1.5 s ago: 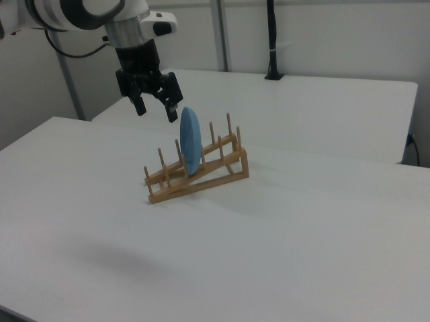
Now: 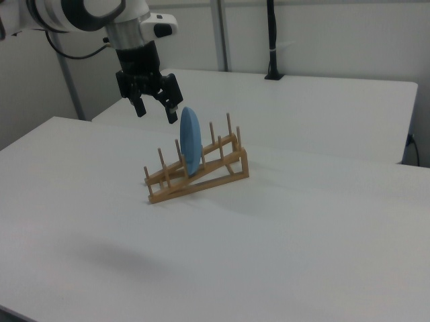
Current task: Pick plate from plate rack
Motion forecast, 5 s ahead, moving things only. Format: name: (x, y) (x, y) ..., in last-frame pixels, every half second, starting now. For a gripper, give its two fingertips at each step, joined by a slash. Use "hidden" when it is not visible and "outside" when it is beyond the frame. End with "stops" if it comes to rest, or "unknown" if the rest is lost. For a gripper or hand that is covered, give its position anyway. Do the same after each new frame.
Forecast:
blue plate: (191, 142) (191, 142) (191, 142) (191, 142) (191, 142) (190, 142) (185, 138) (176, 131) (166, 124) (155, 172) (151, 209)
wooden plate rack: (200, 166) (200, 166) (200, 166) (200, 166) (200, 166) (200, 166) (197, 165) (193, 163) (188, 161) stops
gripper: (174, 122)/(145, 116) (183, 123)/(151, 121) (203, 101)/(173, 101) (202, 112)/(176, 114) (206, 121)/(185, 122) (201, 119)/(189, 119) (194, 116)/(191, 116) (193, 105)/(190, 105) (188, 114)/(186, 113) (180, 171)/(178, 170) (196, 224)/(193, 223)

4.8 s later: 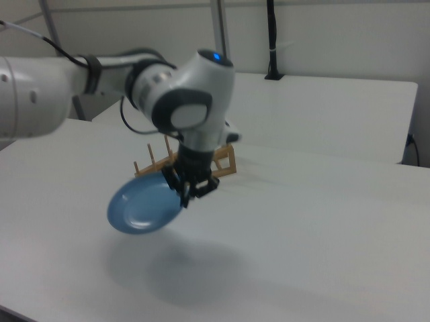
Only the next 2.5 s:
blue plate: (148, 203) (154, 218) (160, 233) (163, 240) stops
gripper: (186, 205)/(183, 205) (200, 235)/(198, 234) (204, 243)/(196, 240) (221, 211)/(189, 197) (170, 144)/(145, 124) (164, 131)/(138, 120)

